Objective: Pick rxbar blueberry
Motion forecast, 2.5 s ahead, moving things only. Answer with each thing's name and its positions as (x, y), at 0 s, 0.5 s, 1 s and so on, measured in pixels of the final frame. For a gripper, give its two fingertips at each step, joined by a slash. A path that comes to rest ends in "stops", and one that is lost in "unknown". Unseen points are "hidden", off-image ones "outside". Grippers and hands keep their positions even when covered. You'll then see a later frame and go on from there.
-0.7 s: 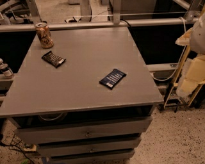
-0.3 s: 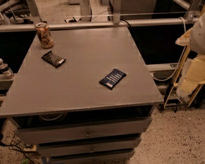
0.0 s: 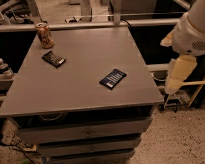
dark blue snack bar: (113, 79) (113, 79) (113, 79) (113, 79) (113, 79) (109, 70)
robot gripper: (161, 44)/(169, 93) (128, 50)/(142, 89) (114, 57)/(129, 87) (110, 65)/(123, 87) (112, 72)/(119, 83) (109, 65)/(114, 74)

